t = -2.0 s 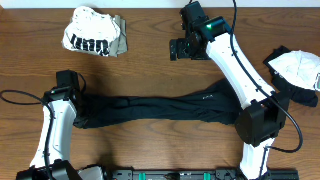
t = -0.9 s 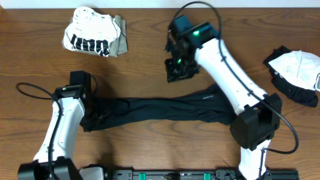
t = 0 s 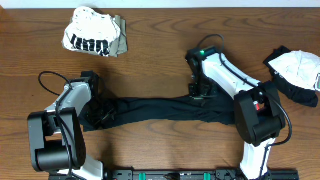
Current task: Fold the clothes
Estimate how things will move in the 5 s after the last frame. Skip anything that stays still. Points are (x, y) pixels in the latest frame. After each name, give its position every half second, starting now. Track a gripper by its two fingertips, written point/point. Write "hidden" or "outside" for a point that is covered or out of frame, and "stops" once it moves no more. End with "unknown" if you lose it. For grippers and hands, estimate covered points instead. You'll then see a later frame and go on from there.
black leggings with red-edged waistband: (171, 107) (173, 107) (175, 103) (178, 100) (182, 97) (182, 96) (182, 96) (183, 97) (183, 99) (177, 103) (177, 103)
robot's left gripper: (104, 128)/(114, 119) (103, 127)/(112, 117) (98, 125)/(107, 115) (87, 118)/(96, 107) (82, 117)/(94, 104) (111, 111)/(126, 103) (109, 115)/(123, 106) (103, 118)/(116, 108) (102, 120)/(114, 109) (89, 125)/(99, 112) (82, 120)/(93, 106)
robot's right gripper: (203, 107)/(203, 107) (215, 108)/(216, 108) (220, 93)/(221, 94) (224, 89)/(226, 90) (235, 77)/(238, 78) (223, 77)/(227, 78) (232, 80)/(235, 81) (241, 88)/(241, 88) (251, 104)/(251, 104) (253, 103)/(253, 103) (255, 95)/(256, 95)

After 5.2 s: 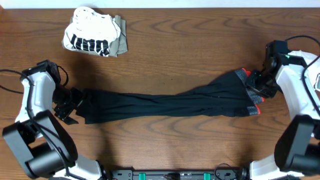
robot's left gripper: (79, 121)/(92, 105) (77, 122)/(90, 101) (68, 122)/(78, 100) (63, 115)/(73, 95) (60, 114)/(74, 96) (70, 113)/(82, 97) (76, 117)/(87, 101) (83, 115)/(93, 101) (97, 110)/(103, 102) (101, 111)/(101, 110) (90, 110)/(91, 109)
robot's right gripper: (248, 88)/(257, 93) (227, 84)/(248, 93) (221, 85)/(242, 90) (211, 90)/(233, 93) (209, 89)/(231, 90) stops

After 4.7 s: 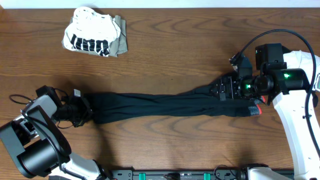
black leggings with red-edged waistband: (179, 103) (169, 103) (174, 103) (182, 102) (184, 102) stops
robot's left gripper: (98, 111)/(99, 111) (85, 107)/(86, 107) (100, 103)/(100, 103) (120, 103)/(121, 103) (125, 105)/(125, 104) (128, 107)/(135, 104) (126, 107)/(135, 104) (100, 107)/(118, 98) (112, 109)/(128, 101) (120, 108)/(131, 101) (125, 109)/(125, 108)
robot's right gripper: (210, 90)/(232, 89) (210, 90)/(232, 90) (210, 91)/(232, 93) (210, 93)/(232, 95) (210, 93)/(232, 95) (210, 93)/(232, 95) stops

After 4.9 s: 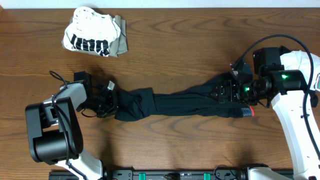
black leggings with red-edged waistband: (187, 102) (174, 102) (164, 102) (157, 101) (162, 101) stops
robot's left gripper: (125, 109)/(125, 108) (118, 110)/(118, 110) (85, 104)/(86, 104) (104, 99)/(105, 99) (131, 98)/(131, 98) (129, 105)/(130, 105) (109, 101)/(110, 101) (111, 99)/(111, 99) (119, 103)/(120, 103) (134, 105)/(142, 105) (132, 107)/(153, 106)
robot's right gripper: (210, 95)/(232, 98) (210, 95)/(232, 98) (208, 94)/(232, 98) (195, 95)/(219, 96) (195, 96)/(220, 98) stops

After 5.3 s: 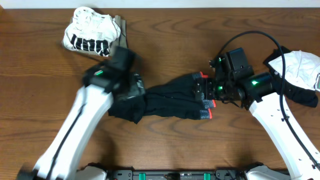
black leggings with red-edged waistband: (162, 100) (162, 100) (162, 100) (168, 100) (171, 98) (173, 98) (179, 98) stops
robot's left gripper: (117, 95)/(139, 88) (65, 120)/(82, 99) (64, 127)/(81, 105) (64, 128)/(82, 106) (64, 128)/(82, 106) (64, 128)/(82, 106) (64, 128)/(82, 106) (64, 129)/(82, 106) (66, 132)/(84, 110) stops
robot's right gripper: (191, 90)/(214, 91) (140, 88)/(141, 88) (118, 102)/(118, 102) (135, 110)/(135, 110) (131, 93)/(132, 93) (137, 95)/(139, 95) (150, 81)/(163, 80) (215, 84)/(238, 89) (225, 90)/(244, 96) (222, 92)/(239, 97) (219, 97)/(235, 102)

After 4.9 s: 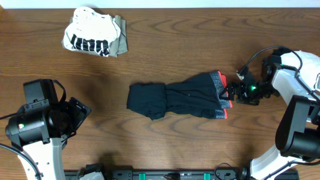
black leggings with red-edged waistband: (181, 98) (180, 98) (179, 98) (179, 98) (178, 98) (162, 102) (161, 104) (154, 105) (154, 105) (163, 103) (180, 101)
robot's right gripper: (220, 97)/(236, 101) (213, 98)/(226, 102) (208, 98)/(220, 101) (225, 93)/(239, 101) (209, 92)/(223, 96) (195, 96)/(202, 101) (194, 97)/(201, 105) (186, 102)/(194, 108) (191, 107)/(191, 107) (221, 101)/(221, 102) (250, 99)/(250, 99)

